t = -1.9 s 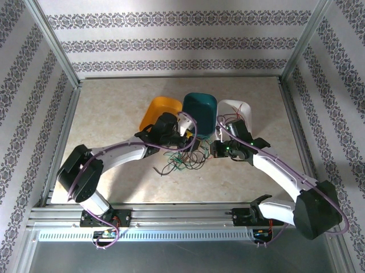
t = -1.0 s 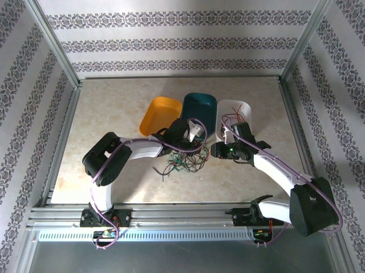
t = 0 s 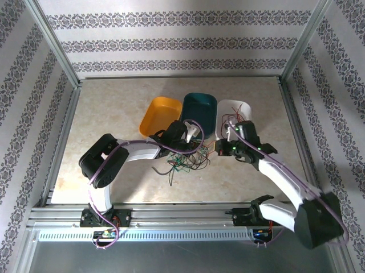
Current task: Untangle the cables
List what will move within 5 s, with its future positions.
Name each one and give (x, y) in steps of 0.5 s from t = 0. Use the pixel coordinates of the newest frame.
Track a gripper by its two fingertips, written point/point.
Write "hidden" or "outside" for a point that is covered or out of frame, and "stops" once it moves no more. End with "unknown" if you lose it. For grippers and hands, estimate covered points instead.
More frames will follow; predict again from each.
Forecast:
red cable: (205, 150) (231, 130) (255, 96) (237, 119) (234, 126) (233, 125) stops
green cable: (196, 151) (197, 151) (197, 151) (197, 151) (197, 151) (197, 151) (197, 151) (196, 151) (195, 151) (199, 148) (205, 140)
robot's left gripper: (197, 147)/(197, 147) (192, 148)/(192, 148) (191, 148)/(191, 148) (191, 148)/(191, 148) (192, 148)/(192, 148) (191, 147)/(192, 148) (191, 145)/(192, 146) (192, 145)/(192, 145) (192, 145)/(192, 145) (189, 140)/(193, 142) (185, 141)/(191, 144)
robot's right gripper: (215, 146)/(215, 146) (249, 119)/(249, 119) (262, 86)/(262, 86) (245, 113)/(245, 113) (232, 129)/(232, 129) (229, 119)/(237, 122) (214, 127)/(223, 128) (196, 145)/(203, 144) (195, 144)/(196, 144) (205, 145)/(205, 145) (212, 139)/(212, 139)

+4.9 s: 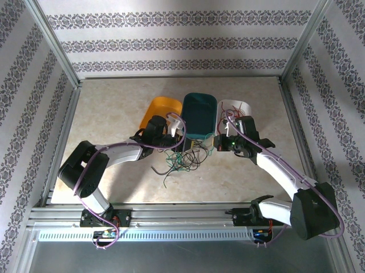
green cable: (206, 144) (201, 125) (200, 116) stops
green cable: (182, 161) (182, 161) (182, 161) (182, 161) (182, 160) (184, 157) (184, 156) (183, 155) (182, 154) (181, 150) (182, 138)
black cable: (182, 163) (182, 163) (182, 163) (182, 162) (182, 161) (184, 159) (184, 157) (184, 158) (184, 158) (185, 158) (188, 158)
robot's left gripper: (187, 140)/(193, 143) (174, 136)/(185, 139) (162, 150)/(174, 153) (166, 159)/(172, 160) (169, 157)/(174, 159) (173, 153)/(174, 153) (175, 153)/(175, 153) (173, 155)/(174, 155) (173, 154)/(173, 154) (170, 153)/(176, 156) (173, 156)/(176, 157)
robot's right gripper: (213, 141)/(213, 141) (205, 113)/(207, 114) (194, 121)/(202, 122) (193, 133)/(201, 132) (194, 135)/(201, 134) (186, 144)/(193, 142) (181, 149)/(187, 146) (176, 141)/(183, 138) (174, 141)/(180, 139) (175, 135)/(176, 135) (184, 121)/(184, 121)

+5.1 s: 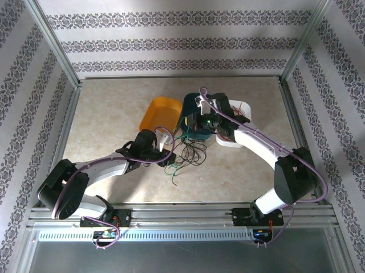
green cable: (182, 135) (188, 144) (196, 147) (202, 133) (199, 122) (197, 114) (201, 115) stops
green cable: (173, 169) (176, 172) (176, 172) (177, 172) (177, 172) (177, 172) (177, 172) (177, 172) (177, 172) (182, 153) (186, 139)
black cable: (188, 158) (192, 159) (192, 159) (194, 160) (195, 160) stops
robot's left gripper: (174, 156)/(176, 157) (179, 152)/(179, 152) (177, 149)/(177, 149) (174, 150)/(174, 150) (174, 151)/(174, 151) (172, 152)/(175, 153) (165, 151)/(174, 155) (148, 145)/(159, 145) (140, 142)/(152, 140) (144, 142)/(157, 142) (158, 144)/(170, 146)
robot's right gripper: (186, 121)/(186, 121) (187, 136)/(187, 136) (204, 136)/(204, 136) (218, 119)/(218, 119) (191, 123)/(192, 123) (205, 104)/(206, 104) (200, 108)/(207, 110) (174, 169)/(180, 163) (174, 175)/(179, 169) (181, 166)/(181, 166) (190, 143)/(190, 143)

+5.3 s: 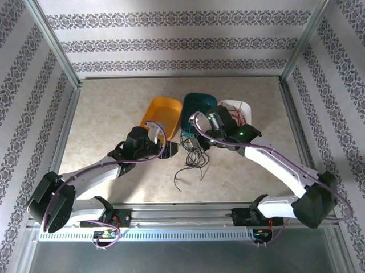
green cable: (188, 135) (195, 128) (213, 114) (233, 100) (222, 107) (210, 113) (204, 116) stops
black cable: (188, 142) (188, 138) (186, 133) (184, 126) (184, 121) (184, 116) (179, 101) (164, 86) (164, 104) (164, 111) (163, 114)
black cable: (196, 156) (196, 155) (193, 153) (188, 152) (187, 150) (185, 149) stops
black cable: (197, 162) (196, 162) (194, 162) (191, 161) (190, 159) stops
robot's left gripper: (168, 141)/(178, 145) (177, 135)/(187, 140) (191, 134)/(191, 134) (176, 137)/(176, 137) (178, 131)/(178, 131) (181, 117)/(181, 117) (168, 92)/(168, 92) (150, 74)/(150, 74) (155, 103)/(155, 103) (147, 119)/(152, 119) (149, 108)/(163, 106)
robot's right gripper: (191, 140)/(191, 140) (200, 132)/(200, 132) (204, 128)/(205, 128) (231, 102)/(231, 102) (206, 108)/(211, 110) (209, 105)/(217, 107) (218, 112)/(226, 114) (219, 113)/(228, 115) (219, 115)/(228, 117) (220, 117)/(229, 118) (215, 121)/(223, 121)

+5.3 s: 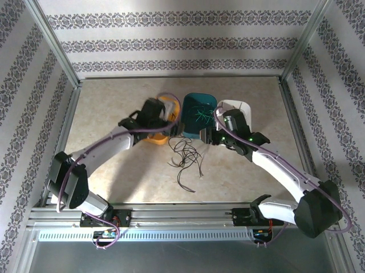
black cable: (184, 149) (184, 150) (184, 150) (184, 150) (185, 149) (182, 141) (181, 134) (193, 141) (196, 140) (194, 133) (193, 132)
black cable: (188, 158) (188, 158) (188, 158) (188, 158) (189, 158) (185, 153) (181, 148) (190, 152) (188, 152) (187, 150) (190, 148)
black cable: (187, 169) (187, 169) (187, 169) (187, 169) (188, 170) (186, 165) (184, 158) (189, 160) (192, 159) stops
robot's left gripper: (167, 122)/(180, 126) (173, 145)/(185, 151) (166, 141)/(178, 141) (166, 148)/(177, 148) (174, 145)/(174, 145) (178, 126)/(178, 126) (183, 121)/(183, 121) (176, 127)/(176, 127) (190, 128)/(190, 128) (190, 124)/(190, 124) (191, 123)/(191, 123)
robot's right gripper: (202, 133)/(209, 133) (201, 143)/(208, 142) (201, 143)/(208, 143) (201, 143)/(208, 143) (202, 144)/(209, 143) (213, 139)/(221, 139) (211, 137)/(218, 137) (206, 141)/(214, 139) (222, 134)/(231, 134) (204, 145)/(211, 142) (187, 152)/(193, 148)

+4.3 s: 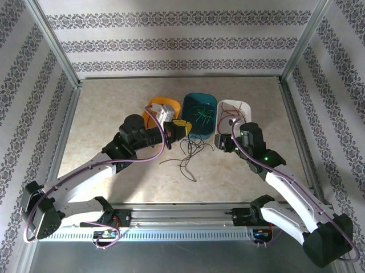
black cable: (194, 134) (193, 132) (193, 131) (194, 129) (195, 126) (181, 113) (156, 96) (161, 100) (160, 99) (160, 106) (161, 115)
black cable: (185, 150) (190, 149) (188, 147) (189, 148) (189, 146) (191, 146) (196, 141) (197, 140) (197, 140) (197, 129) (197, 115)
robot's left gripper: (190, 125)/(190, 125) (190, 123)/(190, 123) (190, 122)/(190, 122) (190, 121)/(190, 121) (193, 118)/(193, 118) (166, 98)/(166, 98) (148, 86)/(148, 86) (156, 91)/(156, 91) (151, 89)/(151, 89) (151, 89)/(151, 89) (154, 112)/(156, 112)
robot's right gripper: (216, 136)/(224, 135) (190, 155)/(195, 151) (198, 143)/(204, 140) (199, 152)/(206, 150) (190, 150)/(194, 149) (203, 148)/(203, 148) (215, 148)/(215, 148) (214, 149)/(214, 149) (215, 148)/(215, 148) (215, 148)/(215, 148) (215, 132)/(215, 132)

